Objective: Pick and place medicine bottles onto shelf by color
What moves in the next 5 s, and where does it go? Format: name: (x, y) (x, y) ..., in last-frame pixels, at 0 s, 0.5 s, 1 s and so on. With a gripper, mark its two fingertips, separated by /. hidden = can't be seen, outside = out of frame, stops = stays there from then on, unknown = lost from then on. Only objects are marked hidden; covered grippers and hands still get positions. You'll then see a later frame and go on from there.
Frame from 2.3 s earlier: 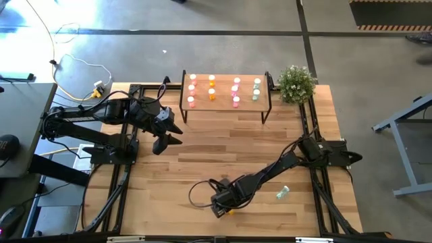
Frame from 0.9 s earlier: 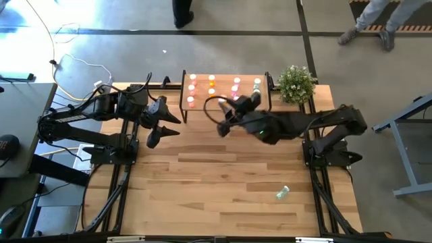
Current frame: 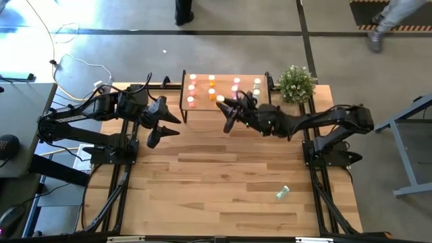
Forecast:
orange medicine bottle: (221, 101) (219, 115) (213, 107) (213, 104) stops
robot's right gripper: (217, 101)/(219, 98) (217, 114)/(220, 112) (211, 106)/(214, 104) (210, 104)/(212, 102) (209, 102)/(211, 100) (209, 102)/(212, 99) (208, 103)/(213, 99) (208, 103)/(213, 99) (209, 104)/(214, 101) (211, 107)/(216, 103) (216, 120)/(221, 116)

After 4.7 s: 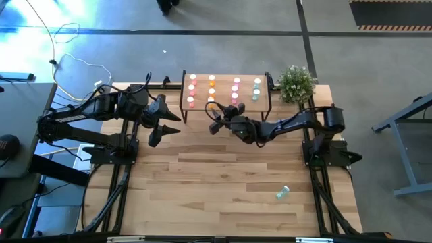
robot's right gripper: (212, 109)/(217, 105) (223, 128)/(227, 125) (245, 153)/(249, 155) (270, 180)/(277, 182) (274, 193)/(281, 194) (280, 202)/(284, 197) (293, 203)/(295, 197) (295, 204)/(298, 198) (290, 193)/(287, 187) (287, 195)/(283, 188) (286, 192)/(283, 187)

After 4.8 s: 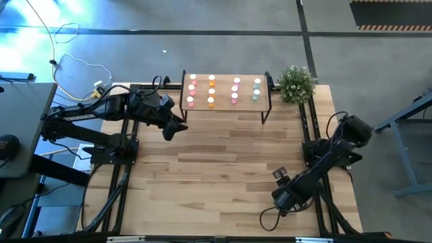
mint green medicine bottle: hidden hidden hidden hidden (228, 158) (221, 148) (217, 142) (216, 142) hidden hidden hidden
robot's left gripper: (185, 122)/(188, 128) (185, 122)/(188, 128) (185, 124)/(188, 130) (184, 132)/(186, 137) (185, 138)/(188, 139) (200, 145)/(202, 144) (209, 148)/(212, 147) (214, 147)/(218, 146) stops
robot's right gripper: (285, 192)/(282, 187) (285, 193)/(283, 189) (282, 194)/(281, 191) (255, 187)/(254, 183) (232, 162)/(231, 158) (224, 142)/(222, 139) (220, 139)/(218, 137) (216, 139)/(214, 136) stops

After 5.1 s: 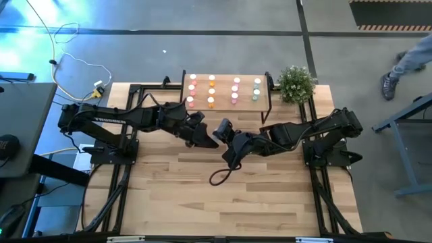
mint green medicine bottle: hidden (218, 136) (217, 124) (217, 113) (218, 111) (219, 110) (220, 110) (220, 111) (220, 111) (226, 103) (262, 83)
robot's left gripper: (217, 147)/(218, 147) (218, 142)/(219, 141) (219, 130)/(220, 130) (219, 120)/(220, 122) (220, 110)/(221, 114) (223, 113)/(224, 117) (223, 115)/(224, 119) (223, 115)/(224, 120) (223, 115)/(224, 120) (217, 110)/(219, 122) (214, 102)/(217, 114)
robot's right gripper: (217, 136)/(214, 133) (219, 135)/(215, 128) (224, 119)/(223, 111) (231, 105)/(234, 95) (224, 107)/(228, 99) (223, 103)/(227, 96) (217, 109)/(222, 102) (215, 110)/(218, 105) (216, 110)/(218, 105) (223, 102)/(226, 98) (256, 83)/(259, 79)

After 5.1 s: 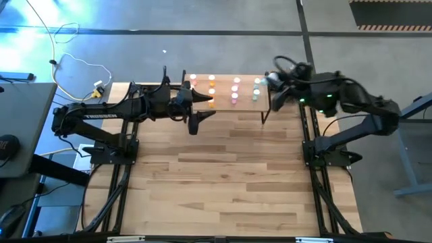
mint green medicine bottle: (269, 79) (273, 95) (260, 105) (257, 105) stops
robot's left gripper: (213, 99)/(216, 112) (212, 94)/(216, 106) (212, 94)/(216, 106) (212, 94)/(216, 106) (212, 94)/(215, 106) (212, 94)/(215, 106) (211, 94)/(215, 107) (212, 94)/(215, 107) (211, 95)/(215, 107) (190, 110)/(192, 122) (176, 126)/(175, 137)
robot's right gripper: (265, 78)/(269, 74) (269, 89)/(274, 86) (255, 102)/(258, 100) (252, 104)/(256, 101) (254, 103)/(257, 99) (252, 103)/(255, 100) (252, 103)/(256, 99) (251, 104)/(256, 98) (254, 100)/(260, 95) (254, 88)/(260, 83) (258, 82)/(263, 76)

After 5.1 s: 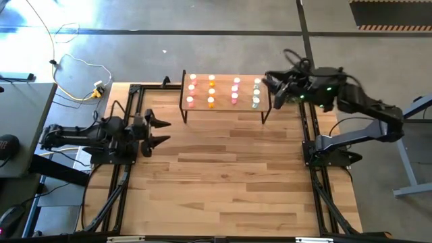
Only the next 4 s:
robot's right gripper: (261, 79)/(267, 73) (290, 83)/(295, 77) (285, 106)/(289, 101) (274, 127)/(277, 121) (272, 136)/(272, 130) stops

